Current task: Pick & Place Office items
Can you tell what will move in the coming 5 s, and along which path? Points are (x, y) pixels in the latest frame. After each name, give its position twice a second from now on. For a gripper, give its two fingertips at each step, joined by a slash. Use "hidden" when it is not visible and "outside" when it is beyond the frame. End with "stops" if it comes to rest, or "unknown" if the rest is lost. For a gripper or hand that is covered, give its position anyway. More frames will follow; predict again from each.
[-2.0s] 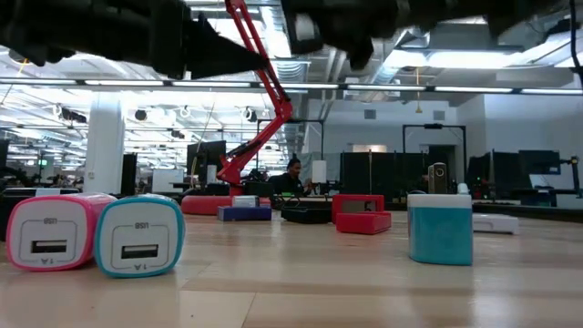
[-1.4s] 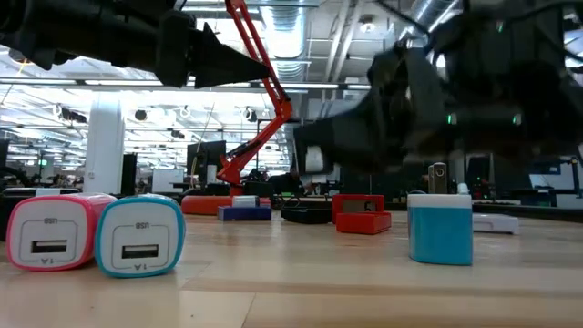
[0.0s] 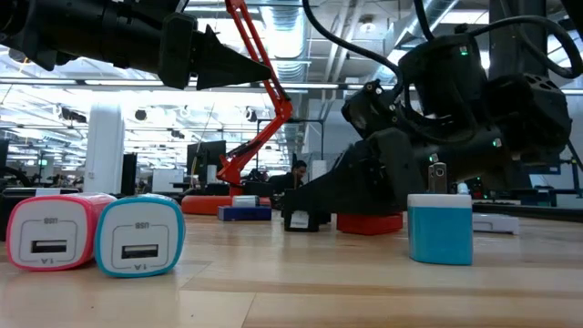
black adapter with white label: (302, 210) (302, 210) (302, 210) (302, 210) (301, 210) (386, 135) (570, 120) hidden hidden hidden hidden
robot's left gripper: (262, 71)/(266, 72) (262, 71)/(266, 73) (254, 103)/(256, 109) (244, 127)/(245, 135) (243, 129)/(244, 138) stops
robot's right gripper: (282, 209)/(283, 209) (287, 180)/(288, 185) (330, 95)/(325, 107) (301, 180)/(298, 181) (301, 202)/(298, 201) (394, 126)/(388, 132) outside outside outside outside outside

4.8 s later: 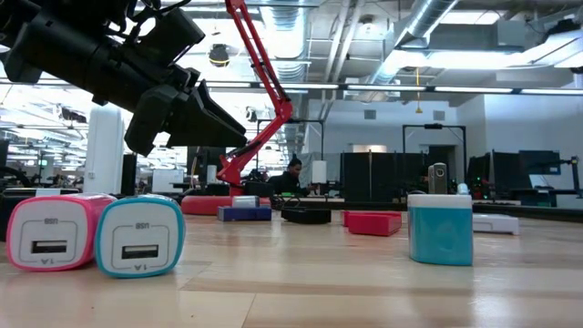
large black charger: (38, 213) (38, 213) (38, 213) (38, 213) (38, 213) (38, 213) (38, 213) (42, 213) (78, 188) (155, 126) (217, 78)
robot's left gripper: (243, 131)/(243, 140) (243, 131)/(243, 140) (224, 99)/(222, 99) (185, 108)/(176, 98) (154, 123)/(106, 77) (140, 137)/(93, 90) (97, 173)/(27, 166) (72, 222)/(24, 231) (67, 223)/(47, 227) (193, 153)/(186, 146) (265, 70)/(257, 40)
robot's right gripper: outside outside (493, 120)/(504, 126) (420, 146)/(423, 148) (396, 153)/(400, 154) (387, 152)/(397, 153) (385, 159)/(408, 162) (378, 149)/(401, 157) (376, 134)/(397, 149) (348, 36)/(342, 57) (325, 51)/(312, 47)

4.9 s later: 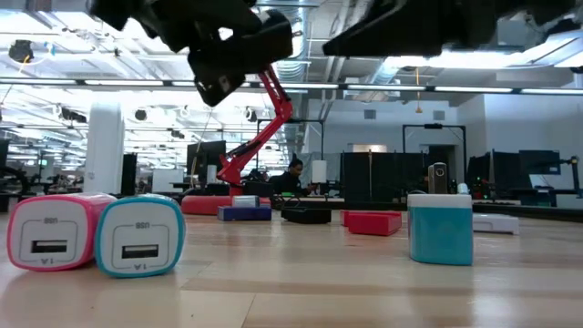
large black charger: (218, 77) (216, 80) (215, 83) (214, 85) (269, 84) (353, 84) hidden hidden hidden hidden hidden
robot's left gripper: (263, 67)/(254, 33) (259, 71)/(249, 37) (254, 70)/(244, 36) (247, 70)/(235, 34) (253, 82)/(226, 23) (266, 77)/(251, 37) (255, 73)/(232, 29) (253, 70)/(228, 25) (253, 70)/(228, 25) (253, 70)/(227, 24) (251, 76)/(226, 28)
robot's right gripper: (336, 50)/(323, 50) (283, 52)/(270, 47) (254, 61)/(239, 54) (247, 51)/(239, 47) (269, 47)/(260, 50) (464, 99)/(450, 115) outside outside outside outside outside

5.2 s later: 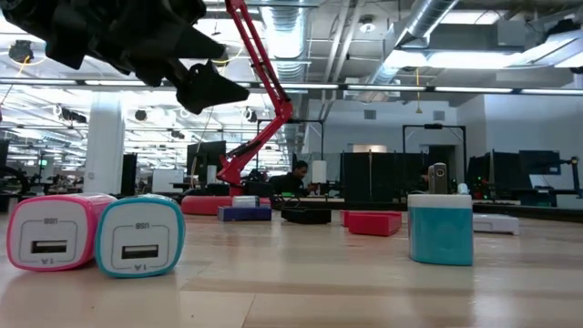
small white charger: (247, 202) (247, 202) (247, 202) (247, 202) (247, 202) (247, 202) (248, 203) (251, 203) (241, 203) (239, 197) (243, 188)
robot's left gripper: (245, 93)/(218, 54) (244, 130)/(250, 118) (244, 174)/(254, 174) (247, 195)/(256, 203) (242, 196)/(251, 203) (243, 198)/(249, 204) (244, 198)/(249, 203) (247, 206)/(252, 210) (247, 203)/(250, 206) (246, 186)/(247, 187) (253, 179)/(252, 177)
robot's right gripper: outside (478, 83)/(488, 90) (407, 114)/(415, 125) (401, 124)/(408, 133) (402, 124)/(408, 133) (402, 124)/(408, 133) (402, 124)/(408, 133) (402, 124)/(408, 133) (402, 124)/(408, 133) (376, 126)/(381, 134) (315, 141)/(318, 140)

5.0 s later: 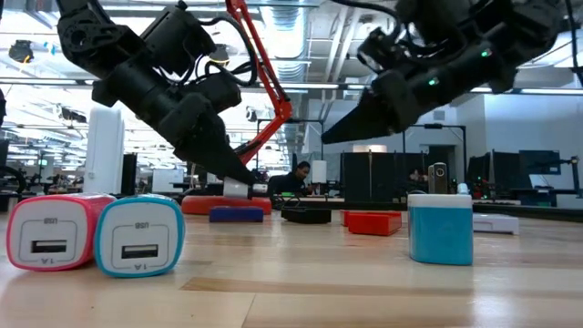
small white charger: (243, 189) (243, 181) (244, 173) (249, 168) (288, 153) (445, 118) hidden hidden hidden hidden hidden
robot's left gripper: (252, 181)/(251, 179) (257, 173)/(255, 169) (258, 168)/(255, 162) (259, 166)/(254, 158) (263, 162)/(251, 150) (271, 146)/(256, 129) stops
robot's right gripper: (319, 141)/(322, 140) (254, 179)/(259, 148) (237, 192)/(240, 154) (240, 184)/(241, 166) (273, 169)/(275, 154) (490, 109)/(487, 122) outside outside outside outside outside

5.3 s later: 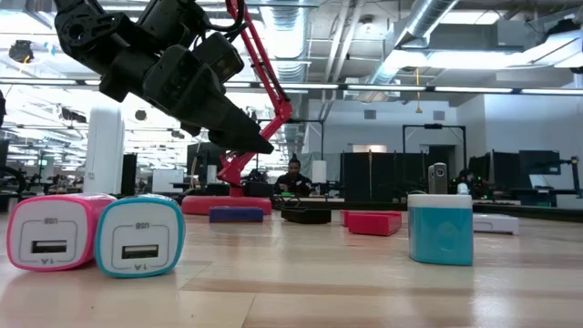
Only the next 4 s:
dark blue power bank: (236, 214) (236, 214) (236, 214) (236, 214) (236, 214) (235, 214) (236, 213) (231, 212) (239, 155)
robot's left gripper: (270, 147)/(255, 131) (268, 151)/(252, 136) (261, 163)/(248, 151) (246, 181)/(245, 176) (242, 203)/(242, 203) (238, 215)/(239, 216) (235, 220)/(230, 228) (235, 212)/(229, 222) (243, 151)/(240, 161)
robot's right gripper: outside outside (498, 119)/(509, 123) (390, 156)/(408, 156) (383, 162)/(399, 164) (384, 161)/(400, 164) (376, 156)/(394, 161) (338, 115)/(358, 138) (284, 112)/(306, 147)

